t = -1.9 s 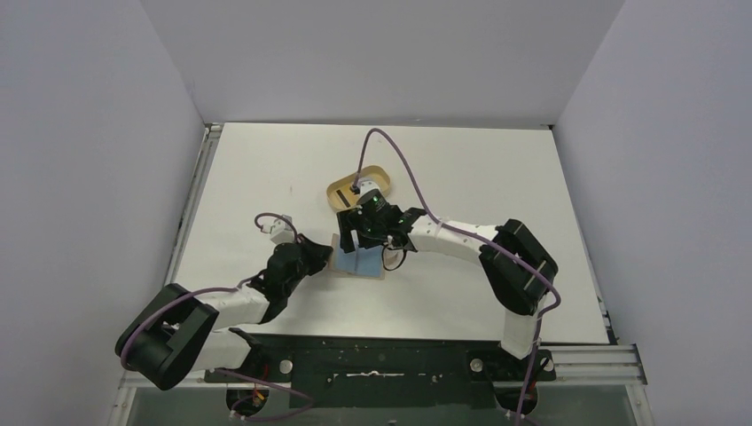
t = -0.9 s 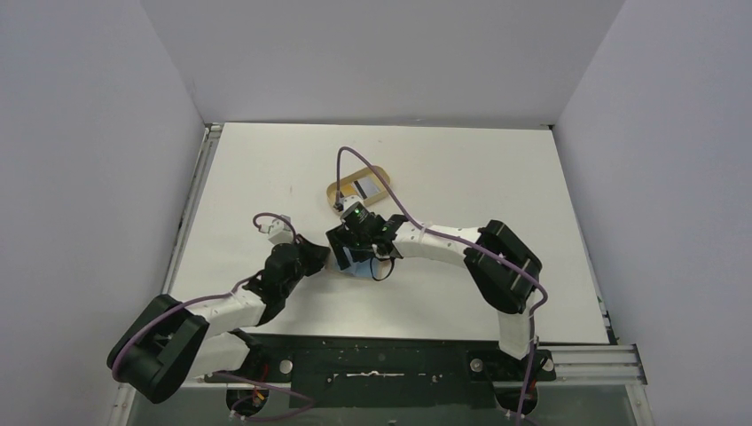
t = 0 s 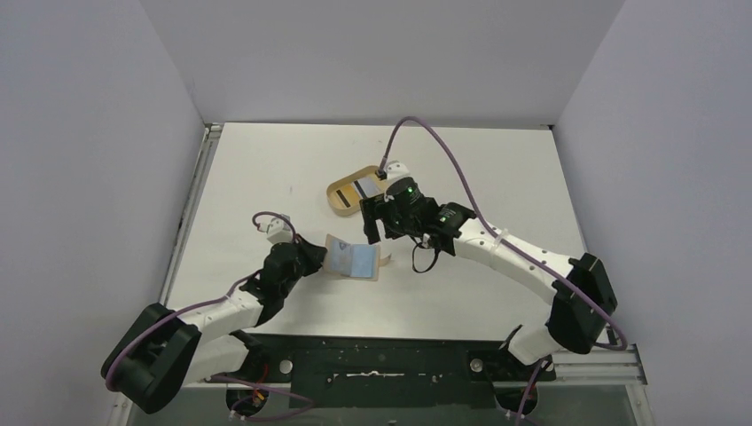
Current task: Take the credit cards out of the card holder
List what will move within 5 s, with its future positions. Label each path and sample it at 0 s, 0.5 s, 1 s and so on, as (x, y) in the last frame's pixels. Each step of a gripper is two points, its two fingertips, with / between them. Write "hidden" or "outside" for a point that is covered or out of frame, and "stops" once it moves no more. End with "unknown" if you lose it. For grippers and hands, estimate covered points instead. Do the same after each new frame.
robot's right gripper: (366, 230)/(395, 219) (336, 254)/(357, 251) (334, 258)/(355, 258) (328, 255)/(344, 259) (329, 252)/(337, 256) (322, 254)/(334, 259) (324, 255)/(334, 260) (331, 258)/(341, 263) (341, 263)/(347, 266) (346, 264)/(349, 267) (349, 265)/(352, 267)

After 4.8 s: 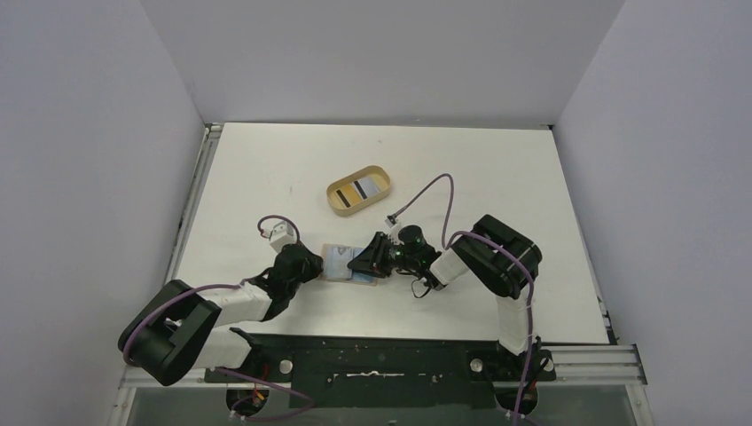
light grey credit card: (341, 261) (340, 262) (340, 262) (341, 262) (353, 261) (371, 244) (388, 203) (388, 187) (386, 175) (377, 174) (371, 179)
robot's right gripper: (349, 265)/(352, 267) (347, 263)/(350, 265) (347, 264)/(347, 264) (349, 263)/(349, 263) (360, 262)/(360, 262) (378, 250)/(378, 250) (396, 200)/(396, 200) (391, 185)/(391, 185) (390, 171)/(390, 171) (379, 171)/(379, 171) (373, 176)/(373, 176)

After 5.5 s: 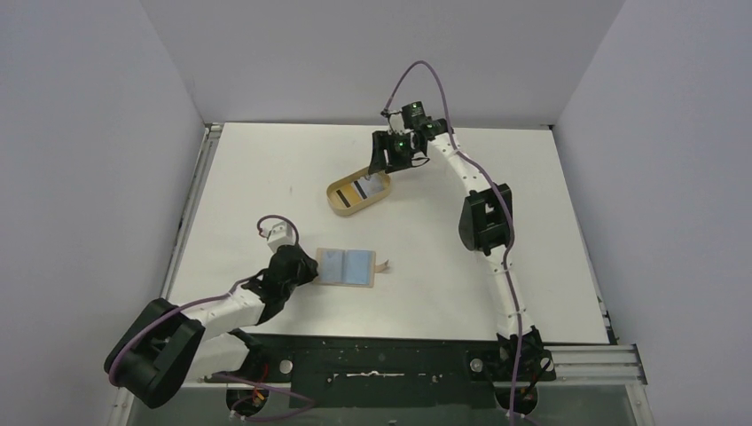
robot's left gripper: (315, 262)/(315, 262) (314, 253)/(314, 253) (315, 246)/(315, 246) (314, 246)/(314, 246) (312, 257)/(312, 257) stops
robot's right gripper: (370, 172)/(383, 171) (344, 192)/(363, 184) (332, 251)/(352, 241) (337, 252)/(358, 243) (318, 260)/(340, 248) (320, 268)/(342, 256) (317, 268)/(339, 257) (313, 269)/(334, 258) (313, 272)/(334, 260) (322, 278)/(344, 264) (362, 270)/(388, 256)

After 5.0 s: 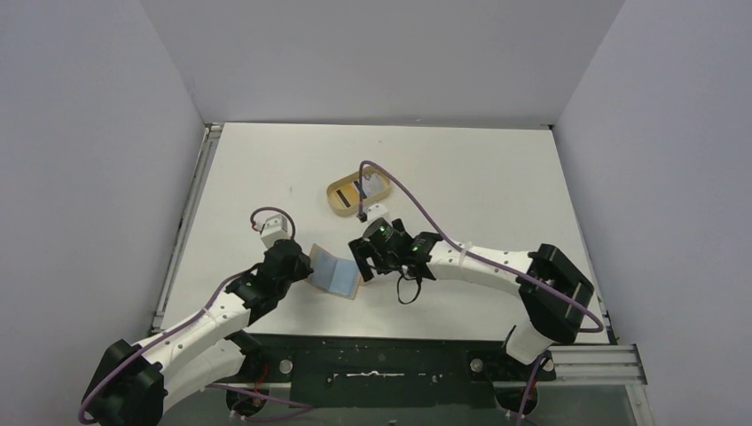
tan card holder with blue sleeves: (334, 273) (335, 275) (334, 277) (331, 278) (333, 279) (337, 280) (343, 282) (346, 285) stops
robot's left gripper: (308, 257)/(308, 257) (308, 258)/(308, 258) (309, 258)/(309, 258) (304, 259)/(304, 259) (300, 258)/(301, 258) (312, 246)/(320, 238) (318, 257)/(324, 252) (313, 275)/(319, 269) (308, 280)/(316, 273) (317, 282)/(324, 276) (318, 286)/(320, 284)
robot's right gripper: (363, 268)/(390, 254) (324, 269)/(348, 252) (314, 269)/(338, 253) (309, 273)/(332, 258) (319, 275)/(343, 259) (322, 272)/(344, 259) (324, 270)/(344, 258) (330, 270)/(351, 258) (371, 280)/(398, 270) (375, 285)/(387, 282) (378, 285)/(379, 285)

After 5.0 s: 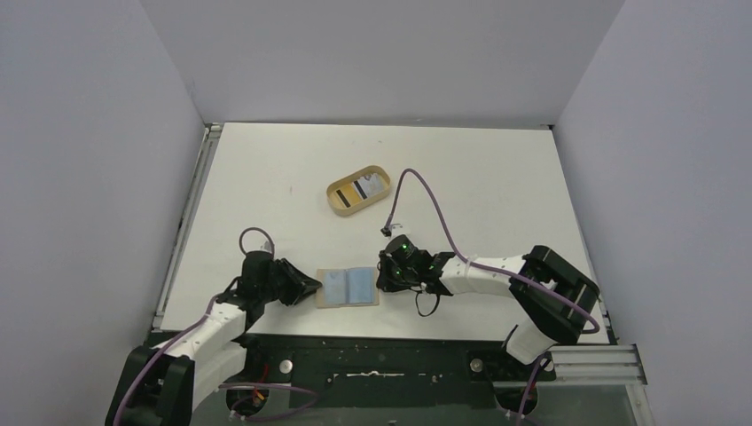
tan card holder with blue sleeves: (348, 287) (343, 282) (340, 286) (337, 287) (335, 287) (331, 285) stops
robot's left gripper: (318, 287)/(320, 284) (319, 274)/(319, 274) (314, 283)/(315, 282) (309, 286)/(310, 284) (308, 283)/(308, 283) (303, 278)/(303, 278) (301, 279)/(301, 279) stops
robot's right gripper: (378, 285)/(378, 285) (371, 283)/(372, 282) (369, 283)/(371, 283) (367, 283)/(369, 283) (367, 284)/(368, 283) (346, 276)/(370, 265) (317, 287)/(337, 273) (308, 286)/(326, 273) (306, 292)/(324, 278) (311, 293)/(330, 278) (349, 285)/(372, 269)

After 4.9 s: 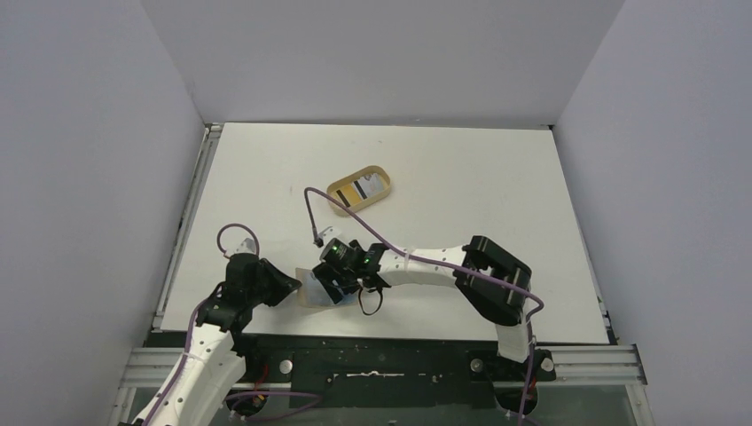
robot's right gripper: (335, 291)/(356, 275) (368, 247)/(394, 234) (316, 281)/(335, 272) (315, 288)/(334, 281) (306, 294)/(324, 289) (307, 291)/(318, 291) (302, 289)/(314, 290) (297, 284)/(308, 287) (298, 282)/(312, 284) (310, 276)/(320, 280) (310, 279)/(324, 282)

